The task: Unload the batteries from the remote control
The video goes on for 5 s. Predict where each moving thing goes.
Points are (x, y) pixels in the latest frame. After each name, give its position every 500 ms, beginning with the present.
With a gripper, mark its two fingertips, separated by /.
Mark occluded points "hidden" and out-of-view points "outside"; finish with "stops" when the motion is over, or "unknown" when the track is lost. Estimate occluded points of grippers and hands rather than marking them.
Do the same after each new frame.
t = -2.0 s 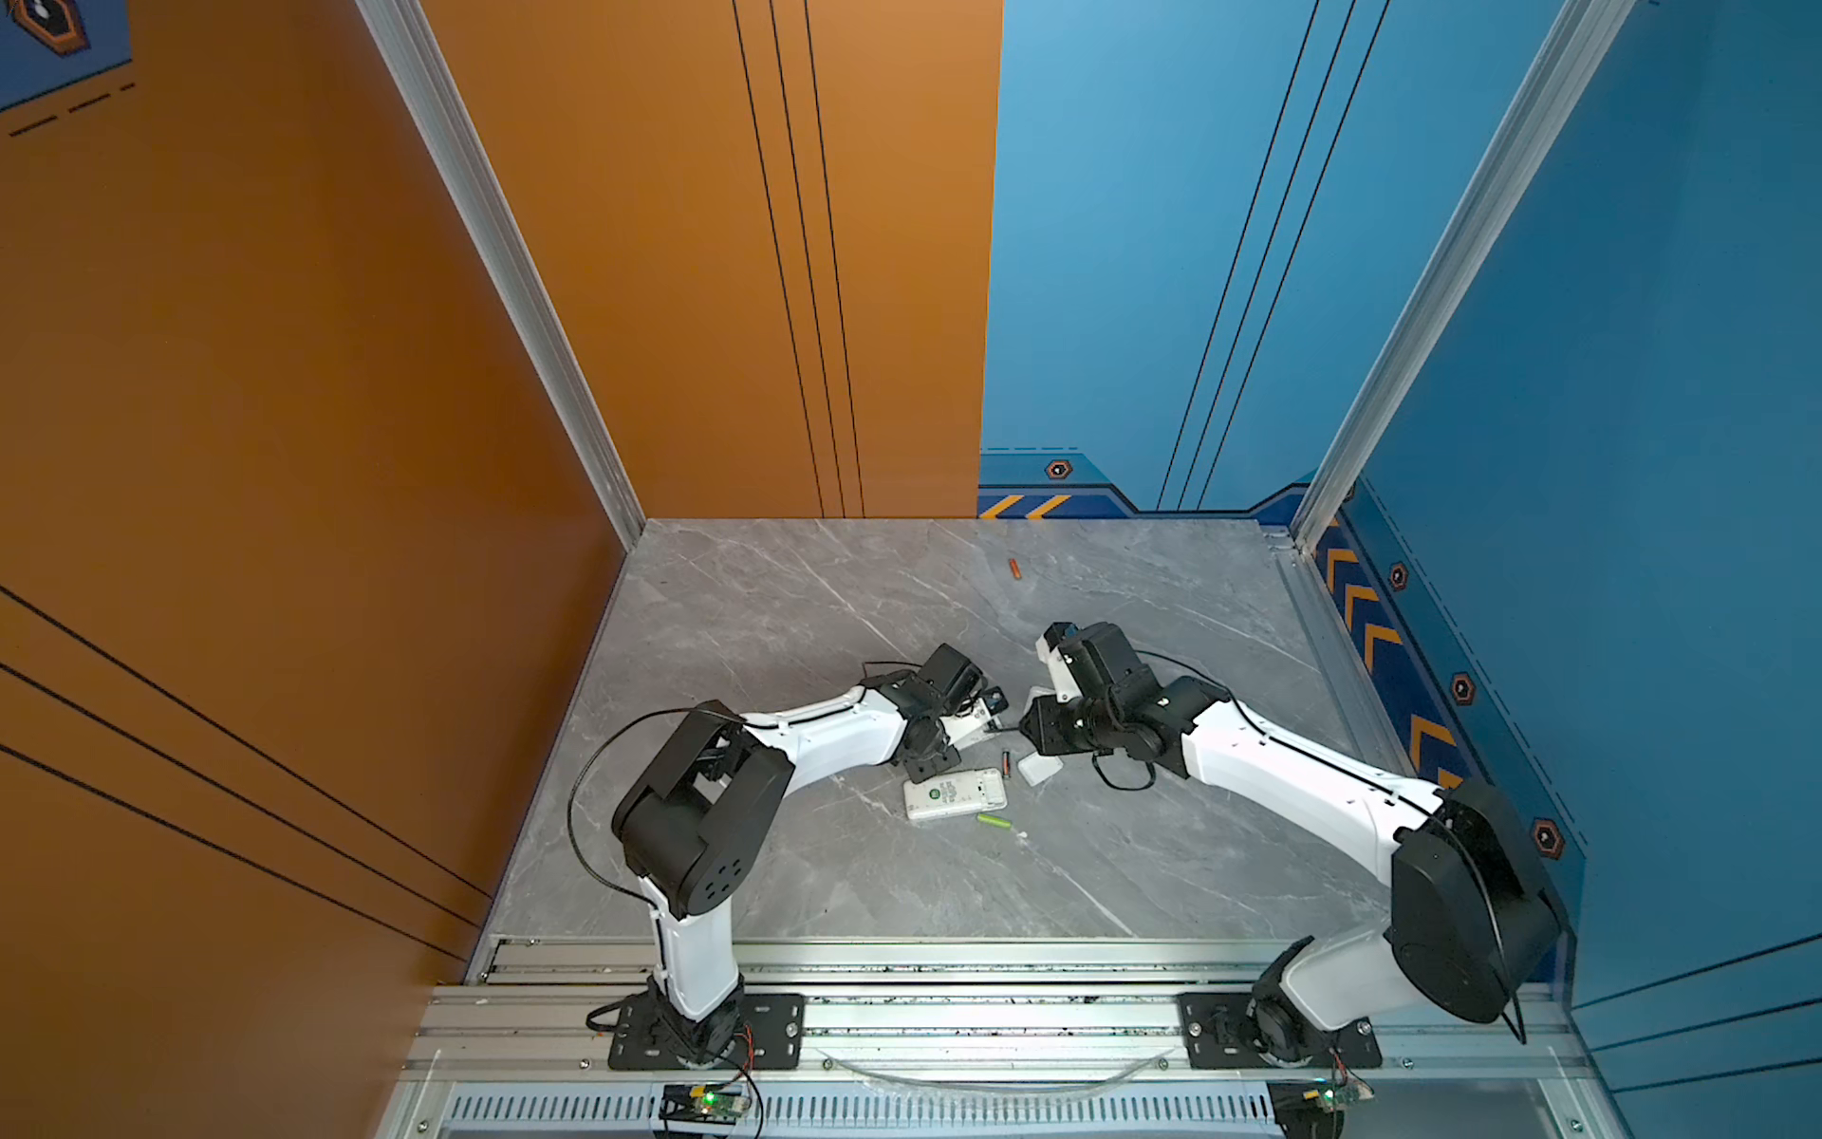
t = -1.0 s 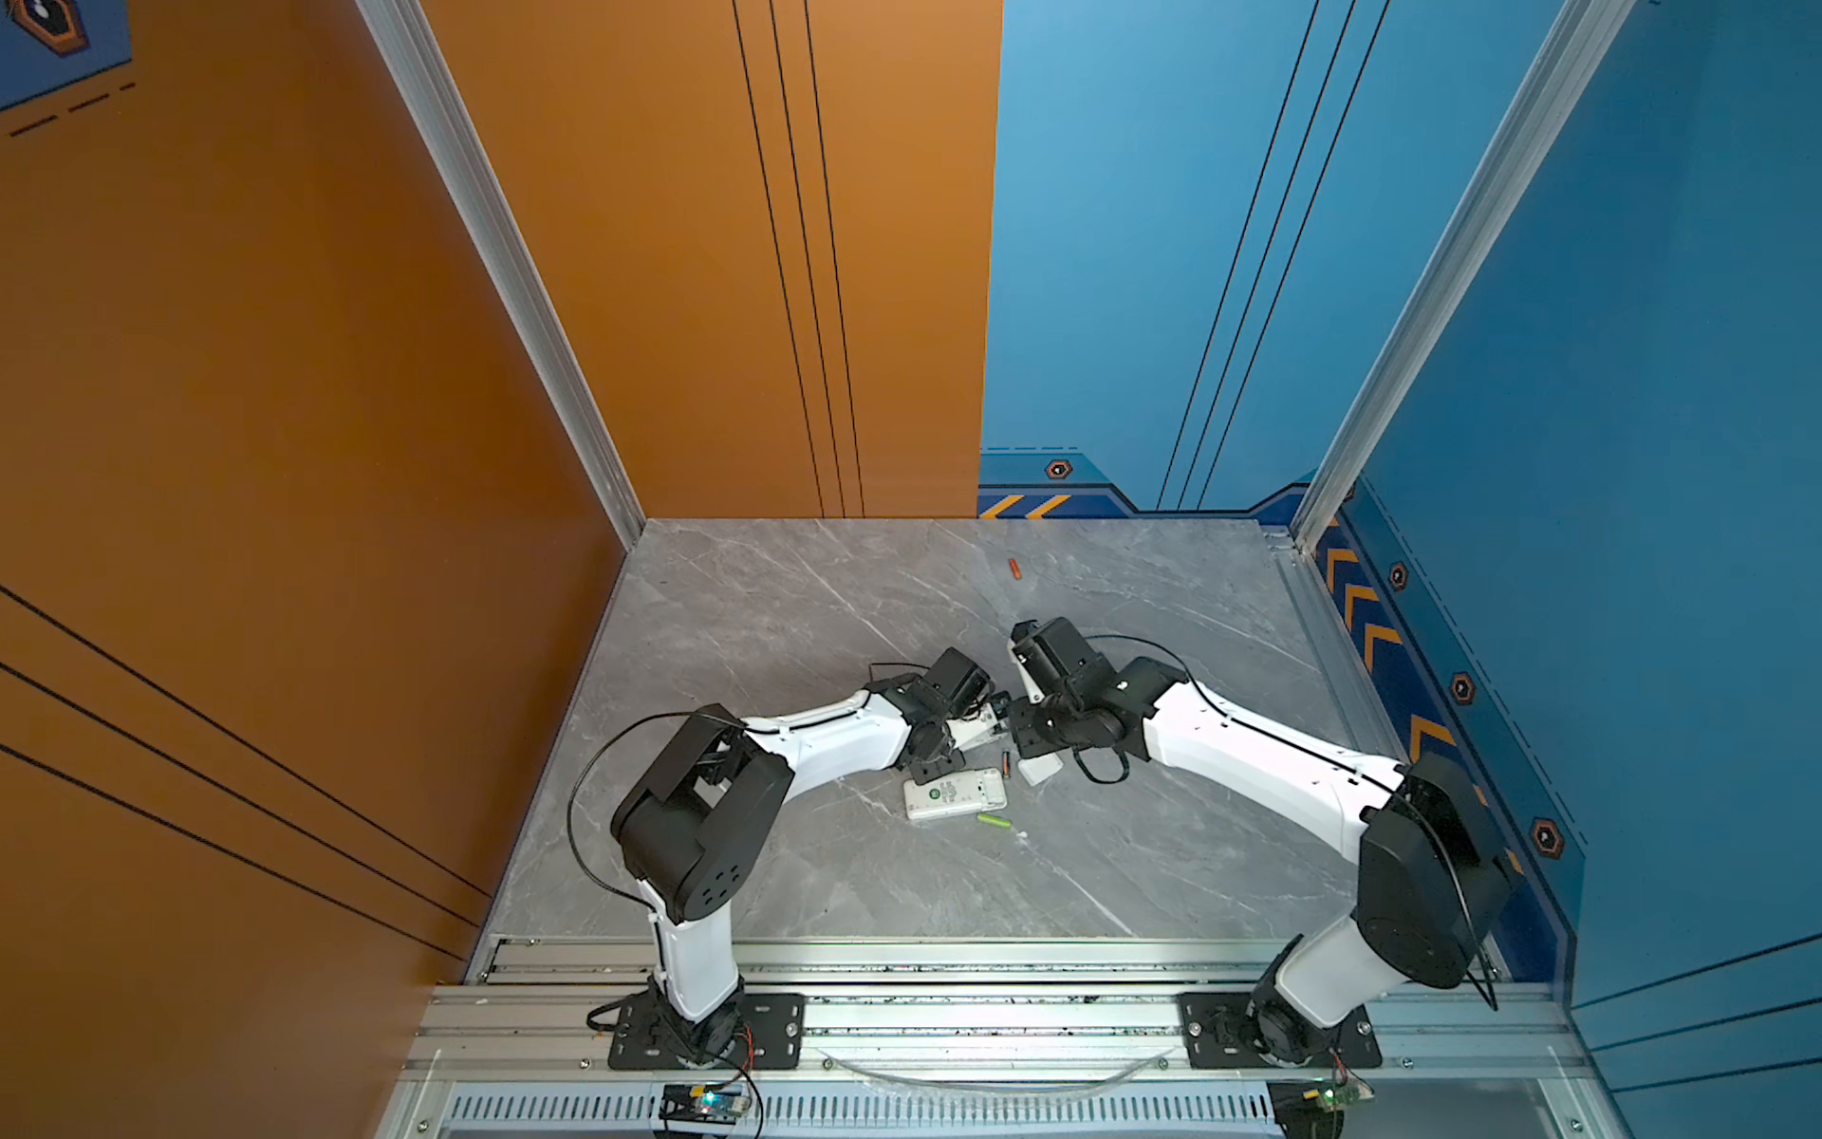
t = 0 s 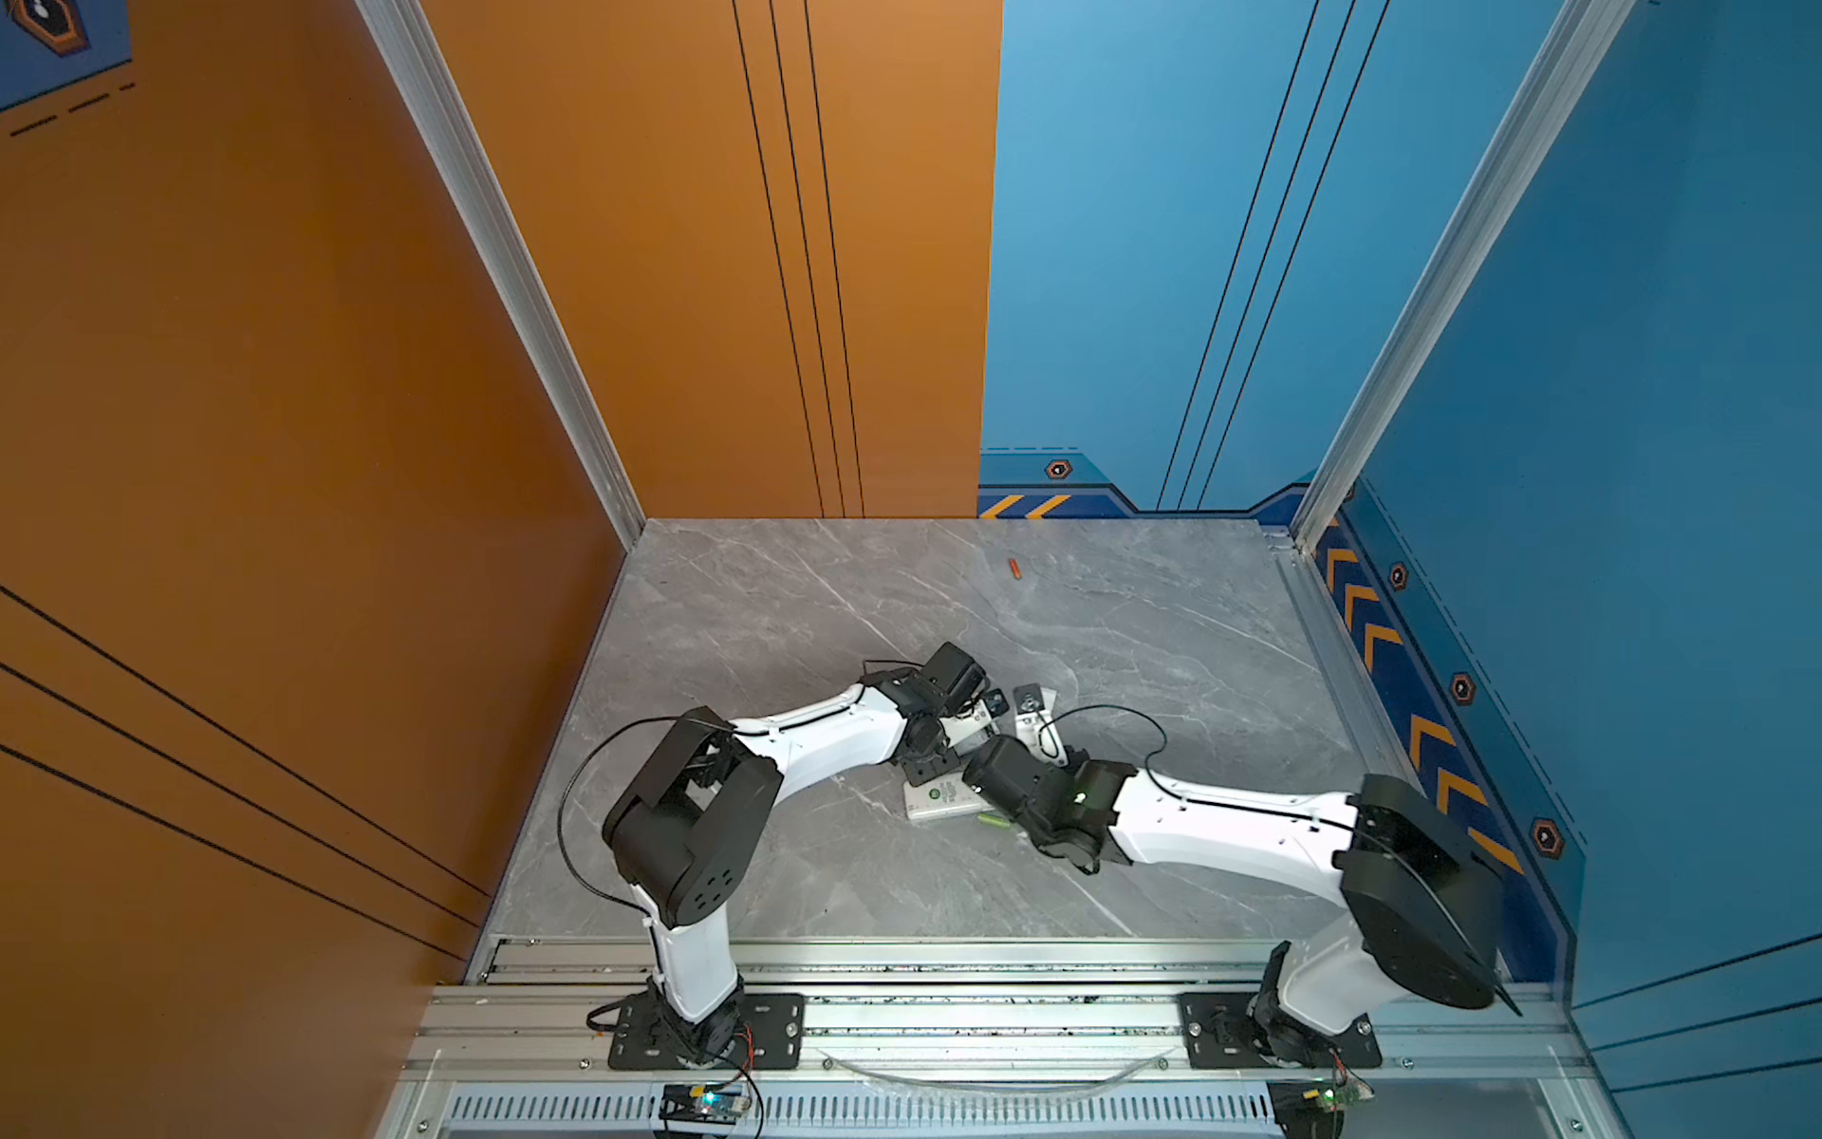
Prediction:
black and yellow screwdriver: hidden (1056, 732) (1039, 720) (1036, 729) (1034, 725) (1032, 721) (1031, 718) (1031, 718) (1031, 718) (1013, 725) hidden
robot's right gripper: (1032, 758)/(1049, 755) (1045, 731)/(1061, 729) (1019, 720)/(1035, 718) (1018, 728)/(1034, 726) (1020, 725)/(1035, 723) (1017, 726)/(1032, 724) (1009, 713)/(1024, 711) (1010, 715)/(1025, 713) (1014, 720)/(1029, 718) (1007, 725)/(1023, 719) (999, 733)/(1015, 726)

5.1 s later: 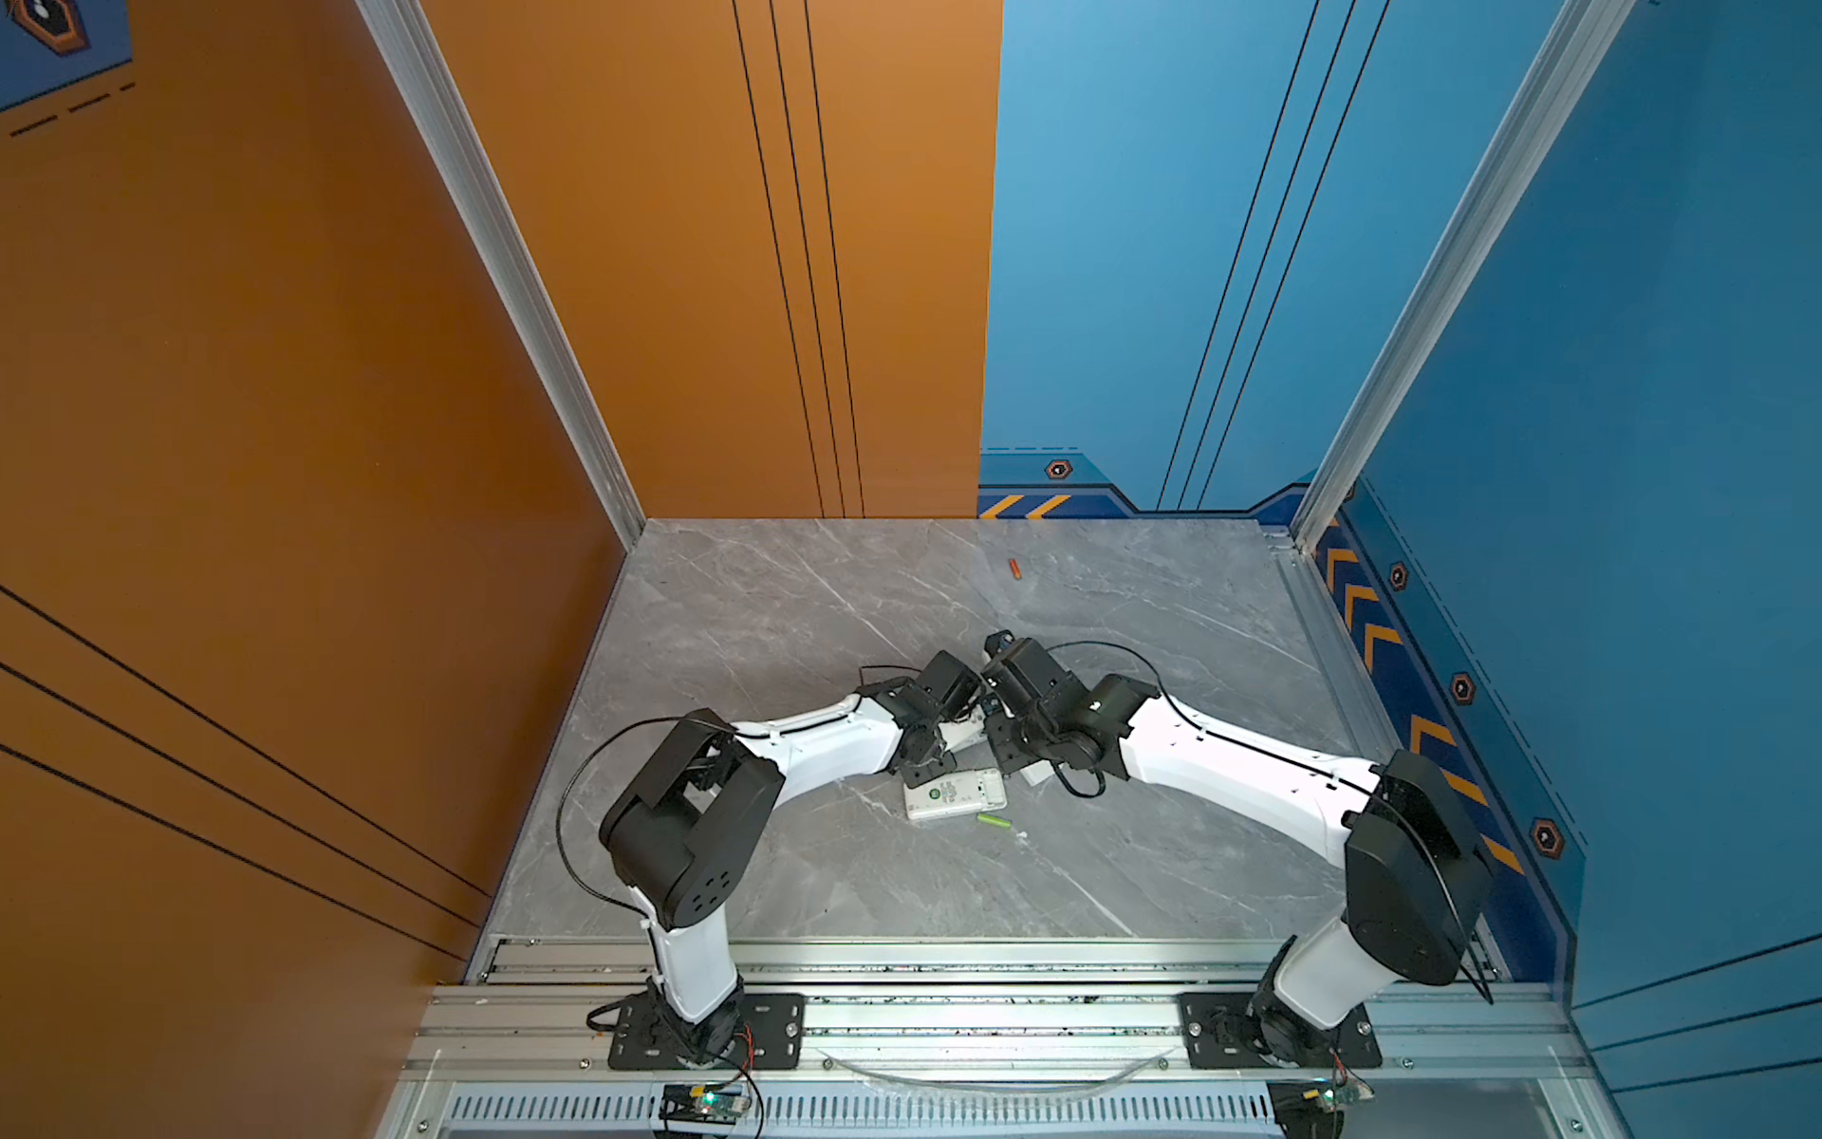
black and yellow screwdriver: hidden hidden hidden hidden (988, 766) (1002, 765) (1014, 757) stops
robot's right gripper: (999, 733)/(1015, 726) (995, 733)/(1010, 726) (990, 742)/(1007, 737) (977, 787)/(993, 779) (982, 803)/(996, 796) (998, 794)/(1015, 790) (1011, 776)/(1029, 775) (1013, 766)/(1030, 767) stops

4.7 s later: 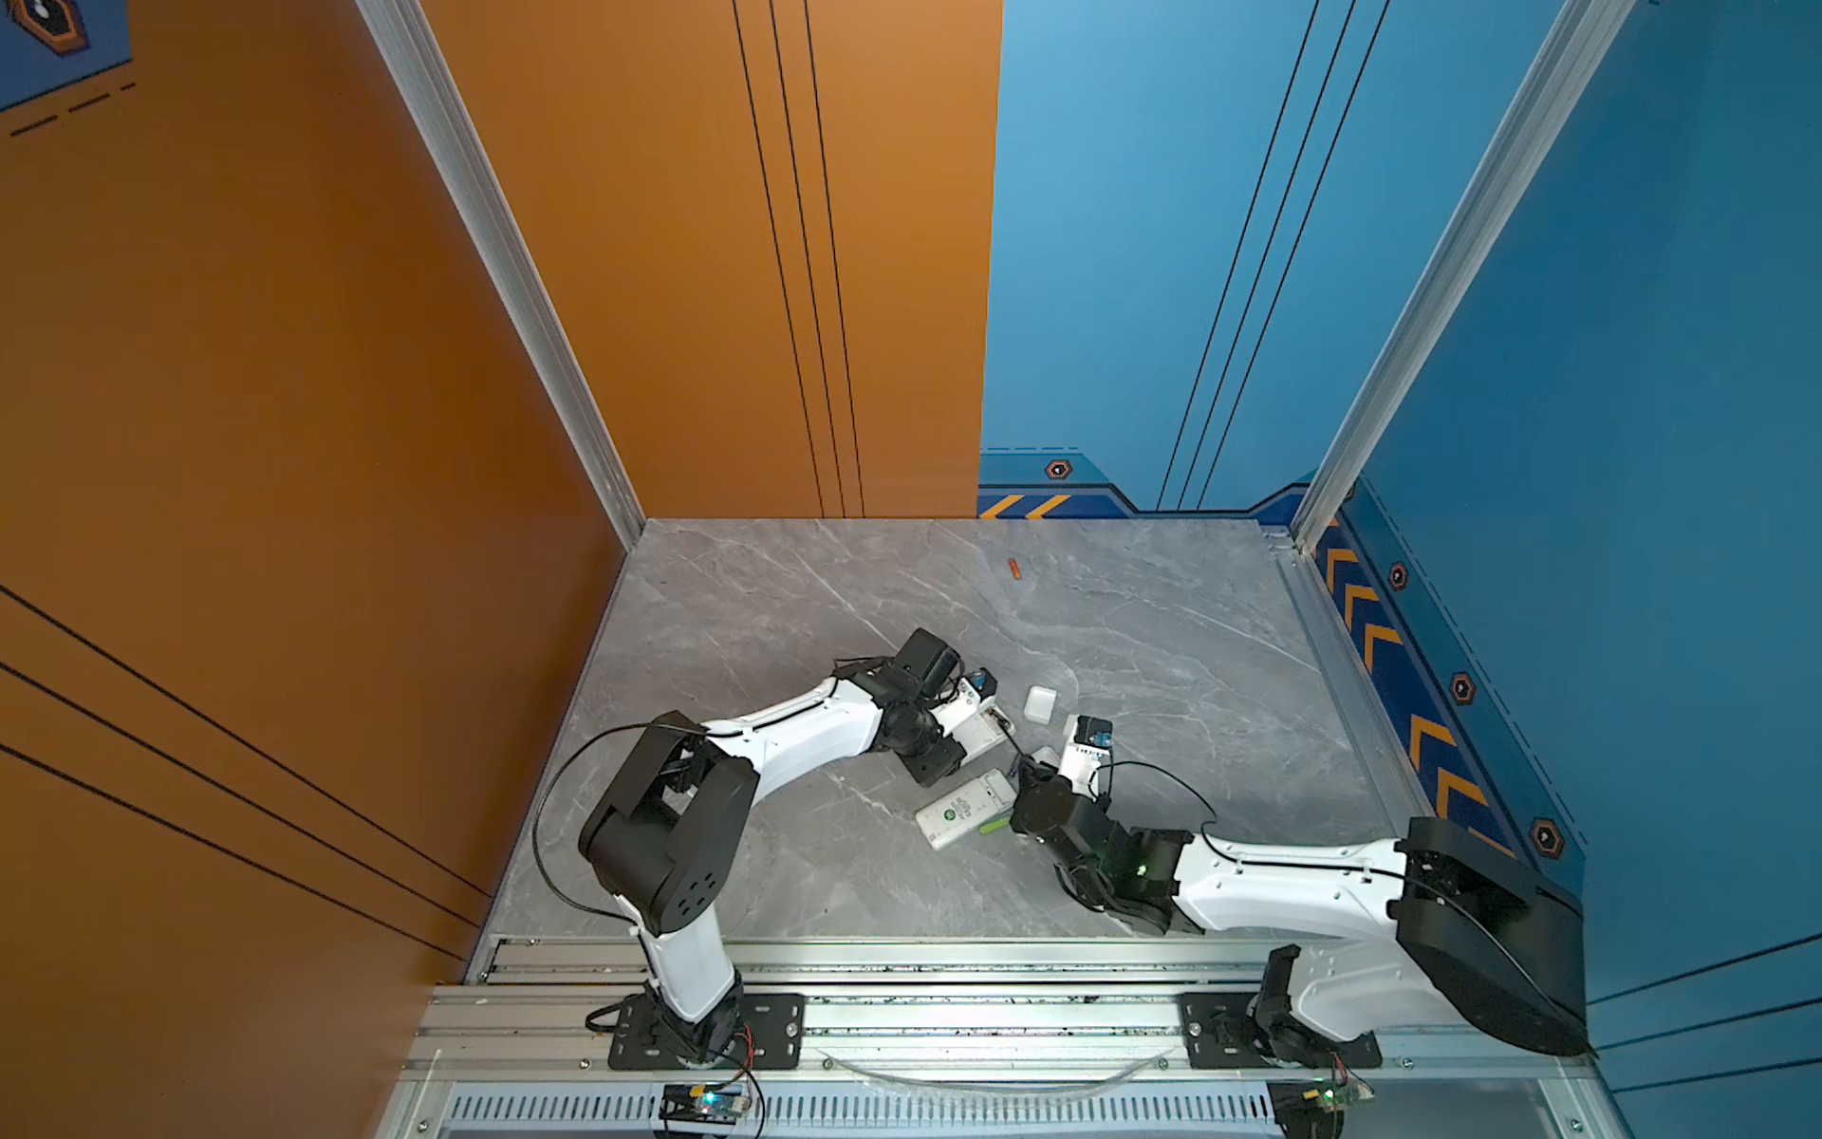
black and yellow screwdriver: (1022, 752) (1022, 752) (1037, 742) (1048, 735) hidden (1060, 575) (1072, 583) (1080, 599) (1071, 644) (1049, 666) (998, 659)
small white battery cover: (1039, 703) (1039, 703) (1039, 703) (1039, 703) (1039, 703) (1039, 703) (1039, 703) (1039, 703) (1039, 703) (1031, 710) (1005, 732)
robot's left gripper: (928, 738)/(951, 768) (929, 737)/(951, 766) (926, 737)/(949, 766) (896, 746)/(920, 773) (886, 727)/(931, 777) (898, 704)/(948, 750) (884, 691)/(938, 734) (821, 662)/(888, 683) (802, 672)/(870, 684) stops
robot's right gripper: (1024, 763)/(1040, 766) (1026, 760)/(1041, 764) (1015, 762)/(1033, 763) (1078, 713)/(1095, 718) (1088, 562)/(1099, 570) (1046, 562)/(1057, 569) (1046, 565)/(1056, 572) (1074, 583)/(1084, 591) (1064, 637)/(1074, 646) (1080, 653)/(1104, 677) (1122, 604)/(1164, 642)

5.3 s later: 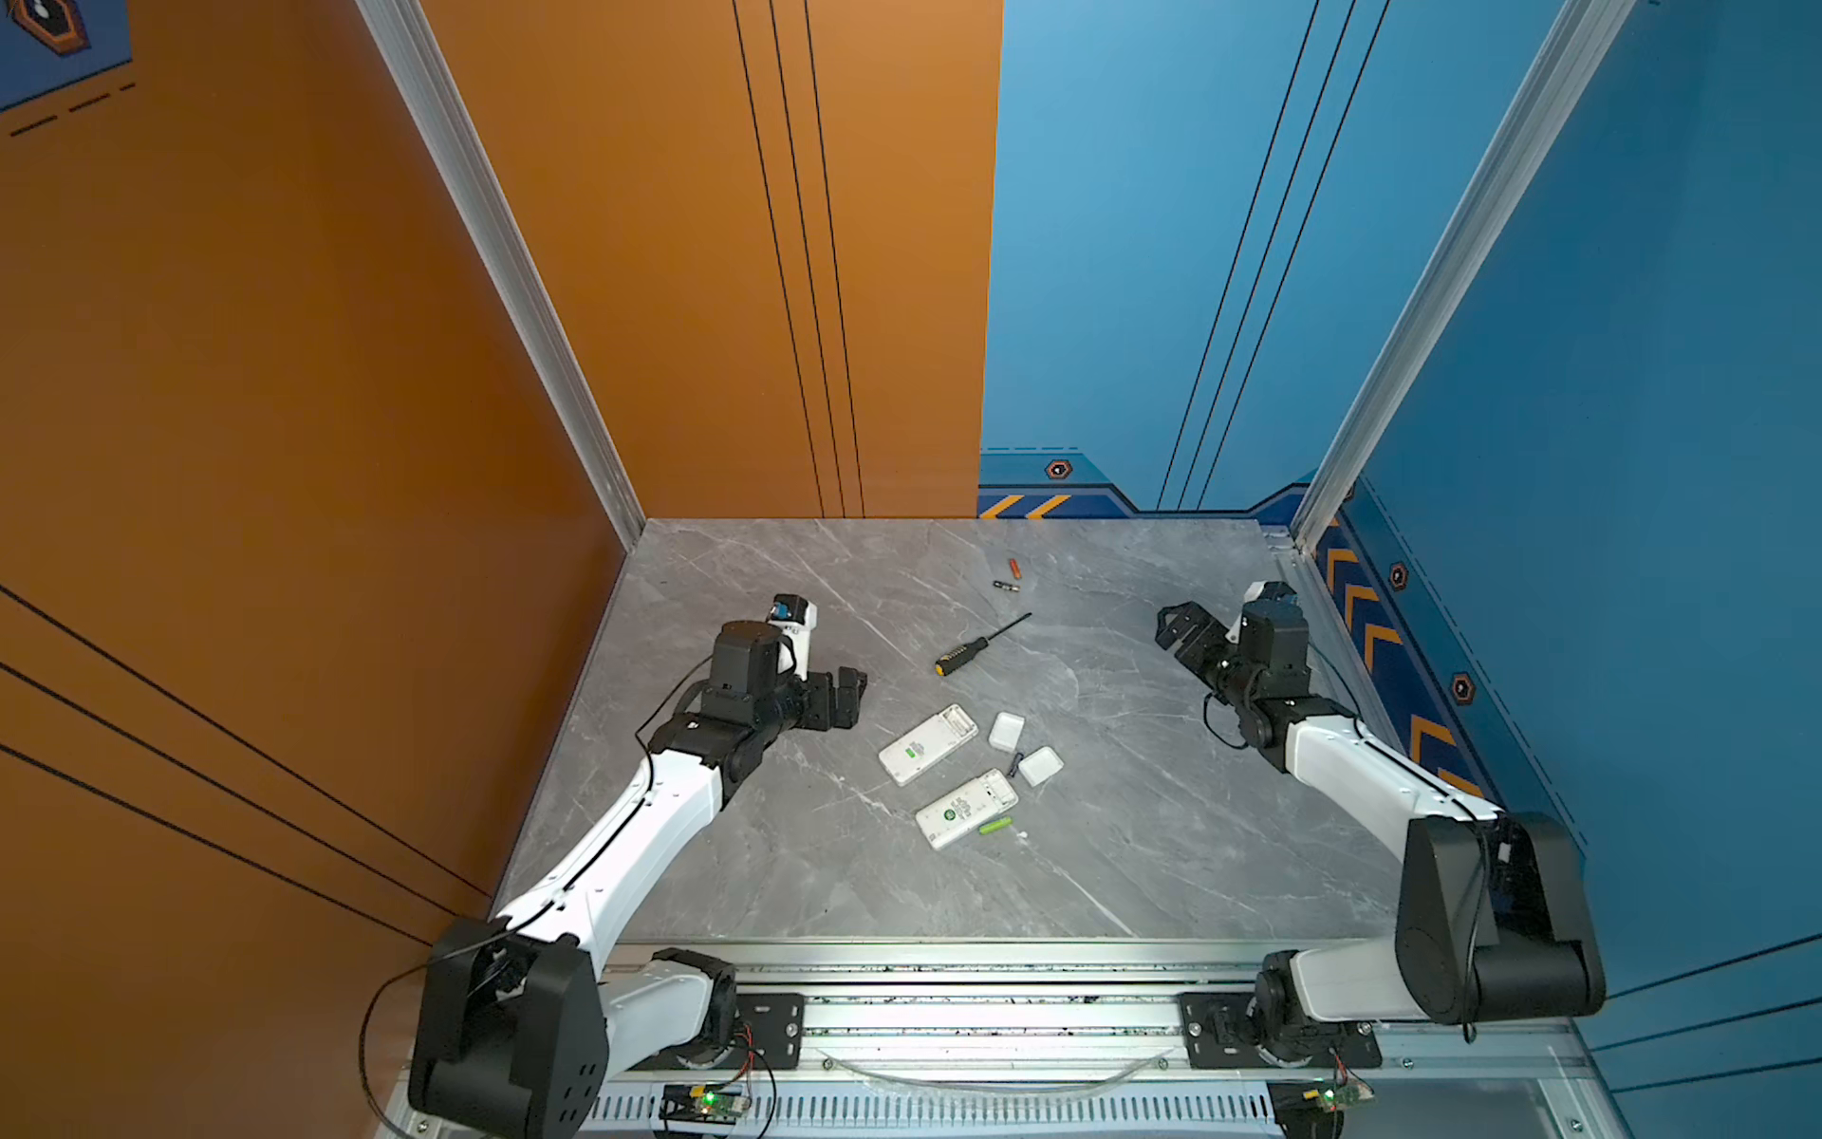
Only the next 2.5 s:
robot's left gripper: (799, 674)/(864, 679) (876, 598)/(930, 595) (896, 613)/(916, 607) (847, 625)/(889, 611) (711, 677)/(778, 660) (714, 708)/(780, 704)
robot's right gripper: (1162, 613)/(1209, 652) (1131, 641)/(1183, 674) (1133, 653)/(1186, 684) (1160, 652)/(1215, 685) (1228, 689)/(1296, 721) (1226, 706)/(1299, 729)

